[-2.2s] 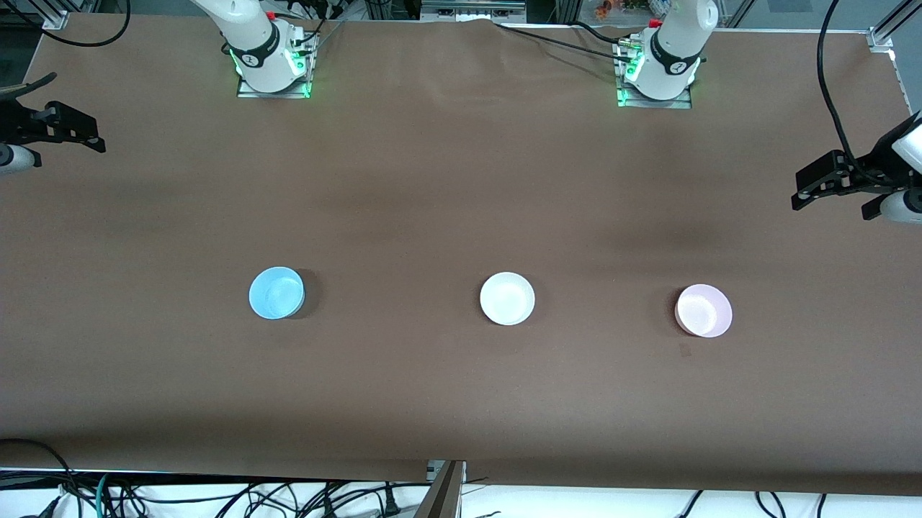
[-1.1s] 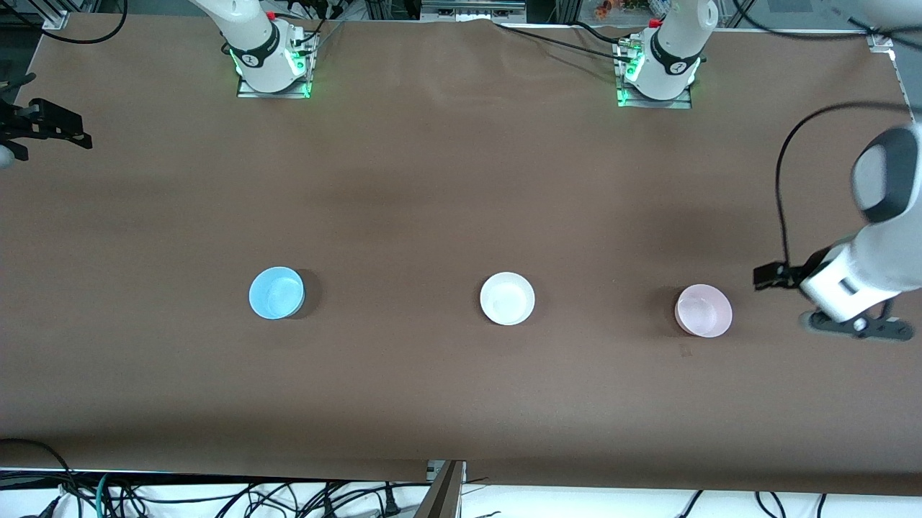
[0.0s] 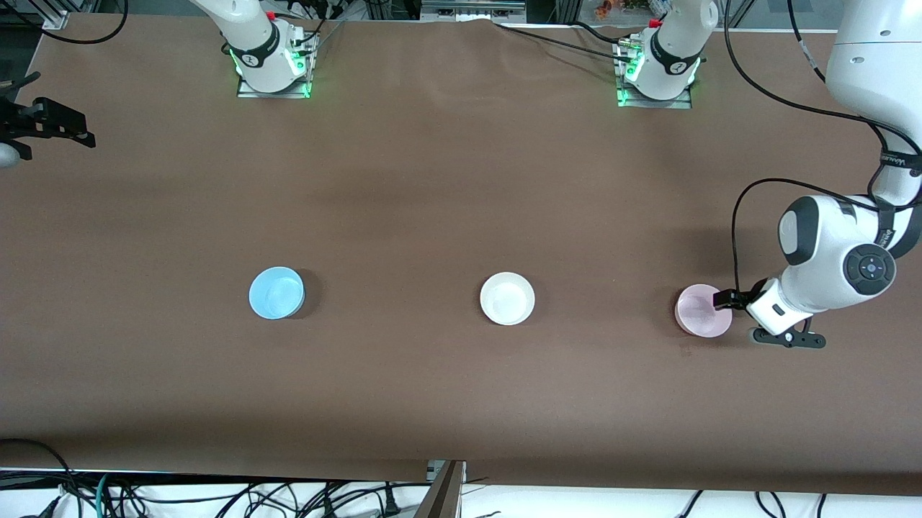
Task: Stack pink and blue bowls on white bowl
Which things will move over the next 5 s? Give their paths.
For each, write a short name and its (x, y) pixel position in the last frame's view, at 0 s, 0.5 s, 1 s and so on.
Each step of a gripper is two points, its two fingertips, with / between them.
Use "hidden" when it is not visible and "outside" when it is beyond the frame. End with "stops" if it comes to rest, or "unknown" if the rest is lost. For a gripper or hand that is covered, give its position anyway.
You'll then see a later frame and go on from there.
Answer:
pink bowl: (703, 311) (703, 311) (703, 311) (703, 311) (703, 305) (701, 299) (672, 299) (612, 296) (559, 289) (511, 283) (509, 288)
robot's left gripper: (718, 307)/(760, 311) (710, 298)/(750, 302) (710, 298)/(749, 301) (709, 297)/(740, 300) (718, 298)/(735, 300) (726, 300)/(727, 300) (703, 307)/(704, 307) (625, 285)/(626, 285) (547, 260)/(548, 259) (531, 271)/(532, 271) (527, 276)/(528, 275)
robot's right gripper: (32, 153)/(91, 142) (30, 153)/(89, 142) (35, 162)/(94, 151) (44, 178)/(101, 167) (44, 176)/(100, 165) (69, 207)/(123, 196) (134, 251)/(181, 238) (172, 278)/(214, 270) (219, 298)/(256, 291) (229, 295)/(263, 289) (249, 293)/(255, 292)

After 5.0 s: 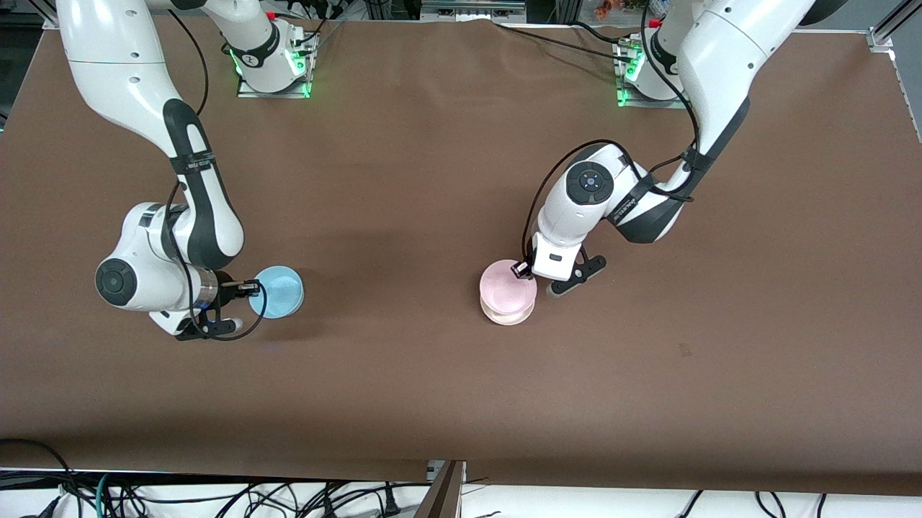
blue bowl: (277, 292) (281, 291) (292, 291) (307, 289) (315, 288) (319, 288) (330, 288) (362, 289) (413, 290) (439, 297) (465, 302)
robot's left gripper: (527, 276)/(528, 275) (521, 286)/(522, 285) (517, 292)/(527, 285) (522, 300)/(527, 296) (521, 295)/(521, 295) (520, 294)/(521, 293) (515, 301)/(516, 300) (534, 309)/(535, 309) (567, 309)/(567, 309) (641, 313)/(642, 313) (685, 313)/(687, 313)
robot's right gripper: (250, 293)/(255, 292) (256, 293)/(257, 293) (264, 294)/(265, 294) (284, 291)/(284, 291) (289, 289)/(290, 289) (296, 288)/(296, 288) (301, 287)/(301, 287) (335, 282)/(336, 282) (391, 274)/(392, 275) (422, 284)/(423, 285) (451, 285)/(451, 286)

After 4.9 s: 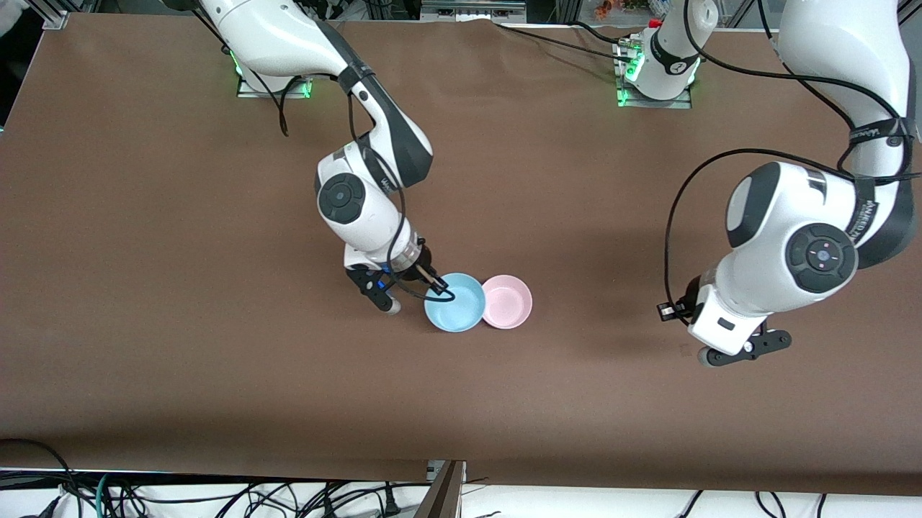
blue bowl: (455, 302) (495, 302) (504, 302) stops
robot's left gripper: (674, 313)/(675, 312) (720, 316)/(723, 316) (746, 327)/(749, 327) (745, 329)/(748, 329) (740, 331)/(744, 330) (738, 333)/(742, 332) (735, 333)/(744, 332) (728, 334)/(752, 331) (723, 334)/(758, 330) stops
robot's right gripper: (438, 286)/(439, 287) (478, 288)/(478, 288) (486, 290)/(487, 290) (486, 288)/(487, 288) (485, 285)/(485, 285) (485, 282)/(486, 283) (481, 279)/(491, 285) (456, 268)/(489, 285) (353, 267)/(397, 273) (205, 249)/(252, 244) (68, 190)/(126, 192)

